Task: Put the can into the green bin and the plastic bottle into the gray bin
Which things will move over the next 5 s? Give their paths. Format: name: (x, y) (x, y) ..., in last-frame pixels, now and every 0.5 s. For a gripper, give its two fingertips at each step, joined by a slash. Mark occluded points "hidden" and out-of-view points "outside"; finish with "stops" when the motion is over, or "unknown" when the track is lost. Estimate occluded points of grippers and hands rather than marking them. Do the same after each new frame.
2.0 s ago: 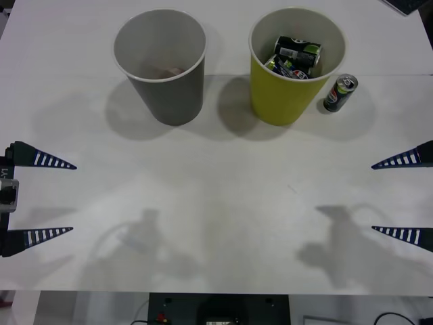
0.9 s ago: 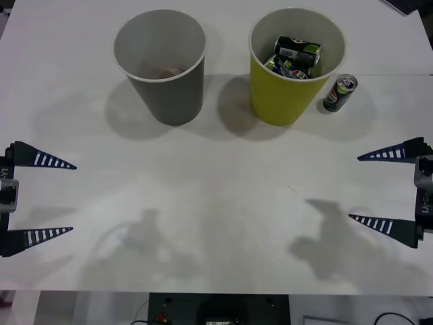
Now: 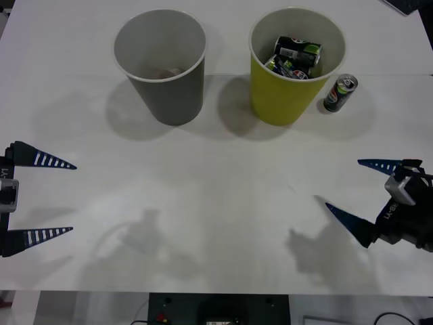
robot's right gripper: (330, 203)/(360, 164) (322, 191)/(361, 163) (321, 176)/(364, 163) (325, 166)/(366, 163) (328, 151)/(368, 151) (330, 133)/(370, 135) (327, 116)/(366, 120) (324, 103)/(362, 108) (322, 92)/(359, 97) (321, 87)/(357, 91) (325, 86)/(354, 90)

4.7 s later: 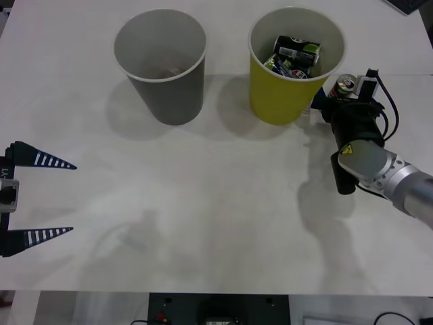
black Pepsi can: (340, 93) (342, 92) (345, 92) (350, 98) (358, 110) (377, 126) (391, 131) (389, 107) (378, 68) (363, 38) (339, 24)
robot's right gripper: (321, 86)/(358, 90) (332, 87)/(347, 89) (342, 87)/(345, 87) (343, 92)/(346, 91) (350, 105)/(352, 104) (369, 124)/(371, 122) (382, 129)/(385, 128) (386, 113)/(389, 111) (366, 62)/(369, 60) (352, 36)/(355, 34) (325, 24)/(328, 22)

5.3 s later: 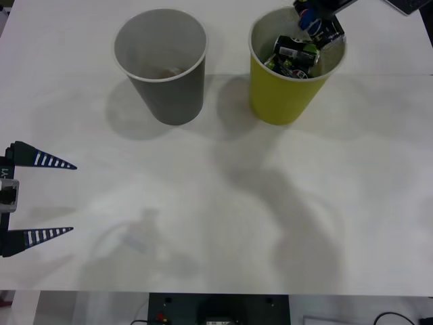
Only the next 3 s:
black Pepsi can: (319, 18) (313, 36) (308, 54) (306, 62) stops
robot's right gripper: (307, 20)/(312, 17) (285, 29)/(318, 4) (298, 21)/outside (319, 40)/(349, 7) (340, 89)/(365, 46) (357, 148)/(370, 97) (370, 192)/(373, 138)

